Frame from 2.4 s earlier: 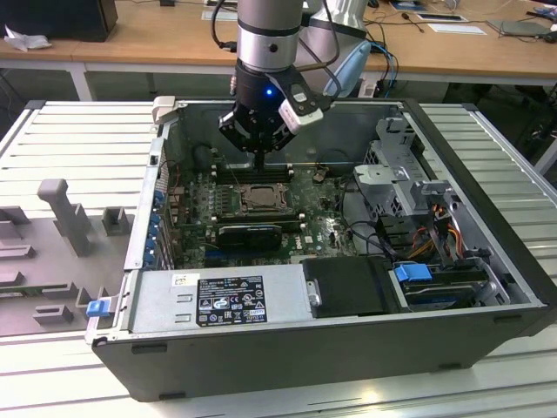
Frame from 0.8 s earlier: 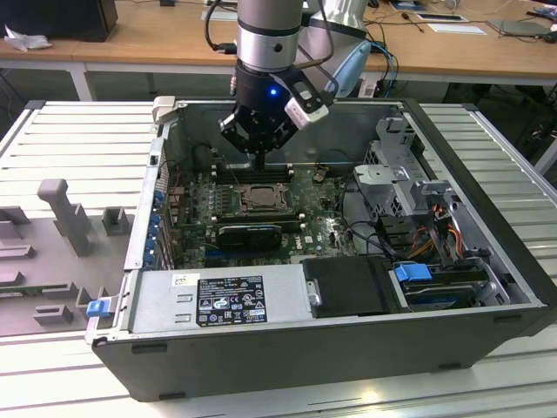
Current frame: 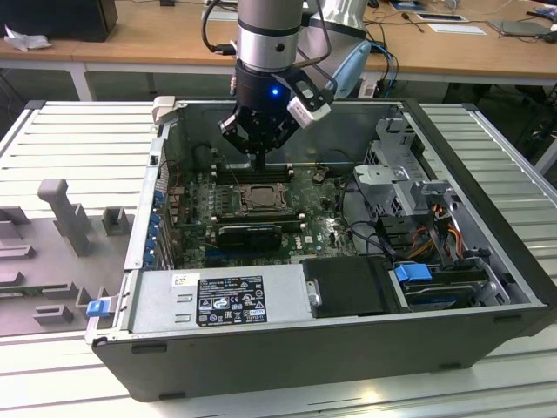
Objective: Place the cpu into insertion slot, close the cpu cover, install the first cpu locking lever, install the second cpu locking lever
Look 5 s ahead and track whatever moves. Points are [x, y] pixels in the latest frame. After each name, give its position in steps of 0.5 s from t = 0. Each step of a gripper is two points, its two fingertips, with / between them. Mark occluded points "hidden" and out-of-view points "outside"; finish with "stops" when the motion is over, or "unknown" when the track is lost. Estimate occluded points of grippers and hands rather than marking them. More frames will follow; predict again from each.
gripper: [258, 171]/[258, 171] [258, 171]/[258, 171] [257, 171]/[257, 171] [252, 171]/[252, 171] [247, 171]/[246, 171] [244, 171]/[244, 171] [244, 171]/[244, 171] [240, 171]/[240, 171] [226, 171]/[226, 171] [220, 170]/[220, 170] [219, 168]/[218, 168]

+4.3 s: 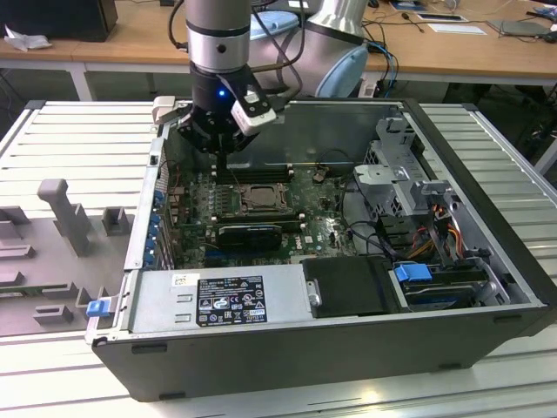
metal CPU locking lever: [232, 172] [232, 172] [232, 172] [234, 172] [237, 171] [240, 170] [246, 171] [251, 174] [257, 176] stops
gripper: [222, 171]/[222, 171] [219, 169]/[219, 169] [219, 165]/[218, 165] [222, 164]/[221, 164] [227, 164]/[227, 164] [235, 164]/[235, 164] [250, 164]/[249, 164] [254, 164]/[253, 164] [256, 168]/[256, 168] stops

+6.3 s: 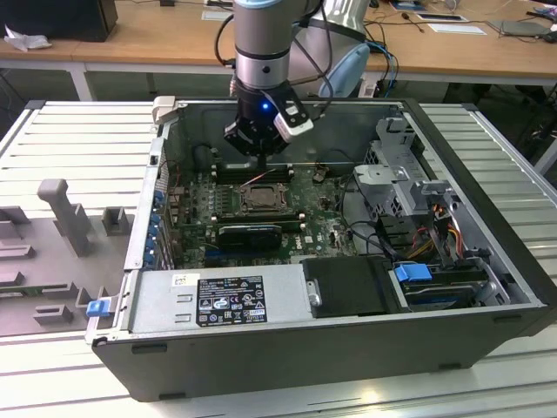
gripper: [262, 171]/[262, 171] [266, 175]/[265, 175] [267, 177]/[267, 177] stops

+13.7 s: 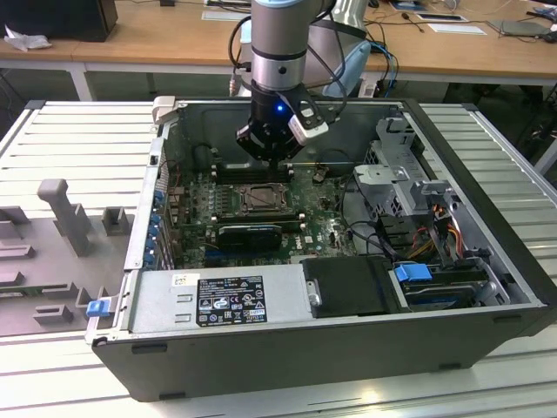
gripper: [273, 176]/[272, 176] [273, 178]/[273, 178] [273, 180]/[273, 180] [273, 181]/[273, 181] [274, 182]/[273, 182] [274, 181]/[274, 181] [275, 186]/[274, 186] [275, 184]/[275, 184] [275, 189]/[275, 189] [275, 195]/[275, 195] [274, 195]/[274, 195]

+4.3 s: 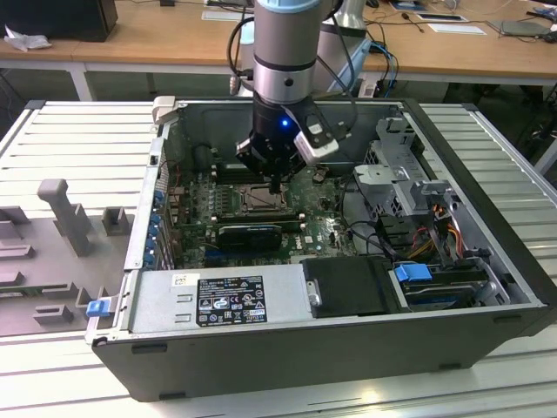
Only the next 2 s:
gripper: [275, 192]/[274, 192] [274, 196]/[274, 196] [273, 195]/[272, 195] [270, 198]/[269, 198] [261, 203]/[261, 203]

